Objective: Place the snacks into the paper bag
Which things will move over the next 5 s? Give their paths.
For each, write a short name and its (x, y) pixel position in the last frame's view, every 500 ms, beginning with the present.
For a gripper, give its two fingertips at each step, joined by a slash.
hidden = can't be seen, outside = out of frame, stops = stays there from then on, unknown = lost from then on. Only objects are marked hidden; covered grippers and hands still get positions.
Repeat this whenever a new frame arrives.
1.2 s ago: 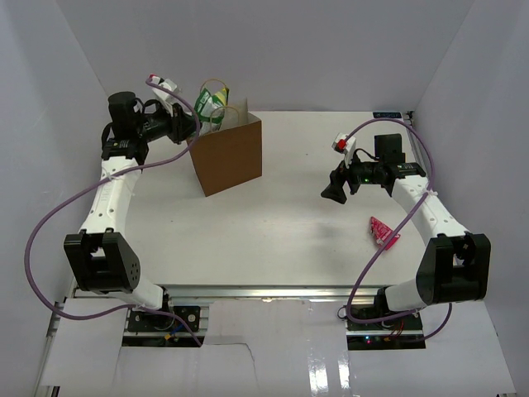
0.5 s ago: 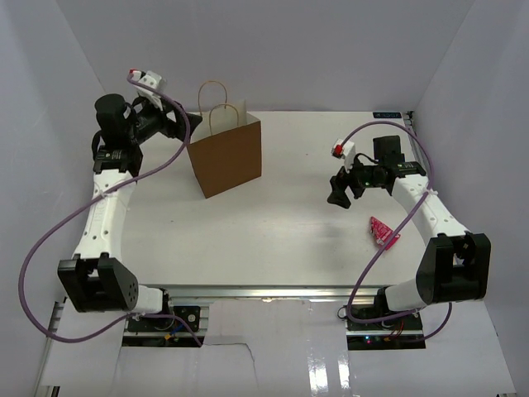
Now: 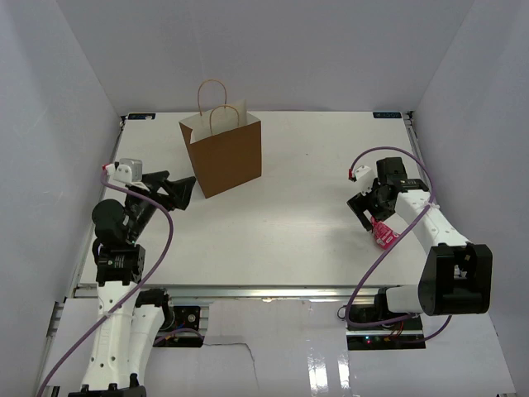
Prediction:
red snack packet: (384, 233) (383, 233) (369, 214) (315, 127) (242, 84) (233, 100) hidden hidden hidden hidden hidden
robot's left gripper: (168, 171)/(193, 176) (173, 192)/(195, 192) (176, 192)/(197, 191) (179, 192)/(199, 191) (179, 197)/(198, 196) (179, 202)/(198, 200) (180, 202)/(198, 200) (181, 204)/(199, 201) (174, 199)/(195, 195) stops
robot's right gripper: (364, 226)/(385, 211) (367, 237)/(383, 228) (366, 230)/(366, 229) (313, 123)/(313, 122) (241, 84)/(241, 83) (230, 102)/(231, 102) (228, 114)/(236, 107) (269, 115)/(284, 101) (347, 171)/(370, 157) (354, 182)/(379, 171) (360, 176)/(388, 167)

